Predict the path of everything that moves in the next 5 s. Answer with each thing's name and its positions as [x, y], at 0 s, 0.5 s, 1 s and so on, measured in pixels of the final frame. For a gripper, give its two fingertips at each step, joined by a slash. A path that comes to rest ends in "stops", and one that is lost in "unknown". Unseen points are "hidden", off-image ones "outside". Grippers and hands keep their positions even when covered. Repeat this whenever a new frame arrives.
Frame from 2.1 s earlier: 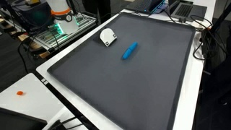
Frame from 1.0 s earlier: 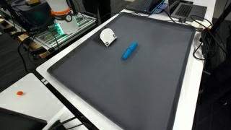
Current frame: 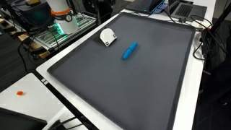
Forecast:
white dough scraper: [108, 37] [108, 37] [108, 37] [108, 37] [108, 37] [108, 37] [109, 37] [109, 37] [110, 37] [112, 32] [115, 26]
gripper: [97, 11]/[111, 12] [99, 15]/[113, 16] [100, 16]/[113, 17] [101, 22]/[113, 24] [101, 28]/[113, 31] [103, 32]/[115, 34] [105, 33]/[117, 35] [108, 36]/[117, 37] [111, 37]/[113, 38] [111, 37]/[112, 37] [113, 31]/[113, 32]

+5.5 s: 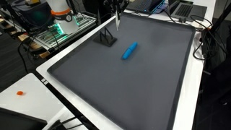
white dough scraper: [117, 20] [124, 15] [128, 16] [129, 17] [133, 20] [136, 25] [137, 30] [139, 35] [139, 39] [139, 40] [137, 41]
gripper: [118, 20]/[118, 20] [123, 15]/[124, 15] [128, 16]/[128, 16] [128, 17]/[129, 17] [131, 18]/[131, 18] [136, 27]/[136, 26] [138, 35]/[139, 34] [139, 39]/[139, 39] [140, 41]/[140, 40] [139, 42]/[139, 42] [138, 42]/[138, 42]

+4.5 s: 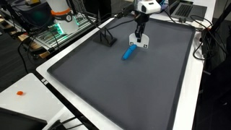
white dough scraper: [139, 40] [138, 41] [135, 40] [135, 38] [135, 35] [139, 29] [140, 28] [137, 33] [134, 37] [133, 40] [134, 42]
gripper: [139, 42]/[139, 42] [138, 42]/[138, 42] [135, 42]/[135, 41] [135, 40]/[135, 40] [135, 36]/[136, 35] [139, 29]/[139, 29] [140, 30]/[140, 30] [137, 35]/[137, 34] [134, 39]/[134, 39] [132, 41]/[133, 41] [133, 43]/[134, 42]

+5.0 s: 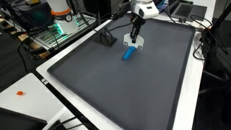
white dough scraper: [134, 42] [133, 43] [133, 43] [132, 42] [131, 40] [132, 38] [134, 37] [133, 39] [132, 42] [131, 45] [130, 46]
gripper: [133, 43]/[134, 42] [133, 44]/[133, 44] [133, 44]/[133, 44] [132, 43]/[133, 43] [131, 41]/[131, 41] [132, 40]/[132, 39] [135, 38]/[135, 37] [133, 40]/[133, 40] [131, 44]/[132, 43] [131, 46]/[131, 46] [130, 47]/[130, 47]

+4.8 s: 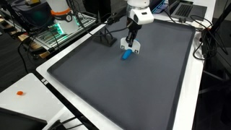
white dough scraper: [130, 45] [130, 46] [130, 45] [129, 44] [129, 43] [128, 41] [128, 40] [127, 43] [127, 46] [127, 48] [127, 48]
gripper: [130, 47]/[130, 46] [130, 47]/[130, 47] [130, 47]/[130, 46] [129, 46]/[129, 45] [127, 44]/[128, 43] [128, 40]/[129, 40] [127, 42]/[127, 41] [127, 44]/[127, 44] [128, 48]/[128, 48] [127, 50]/[128, 49] [127, 51]/[127, 50]

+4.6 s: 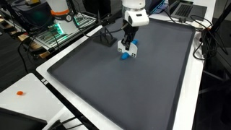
white dough scraper: [127, 49] [127, 48] [126, 48] [125, 46] [128, 37] [128, 28] [124, 23] [120, 23] [116, 27] [112, 31] [111, 35]
gripper: [127, 50]/[127, 50] [127, 51]/[127, 50] [126, 50]/[127, 49] [125, 48]/[125, 47] [128, 40]/[128, 40] [127, 29]/[128, 28] [123, 23]/[123, 22] [120, 24]/[120, 24] [115, 27]/[116, 27] [113, 30]/[114, 30] [112, 34]/[113, 34]

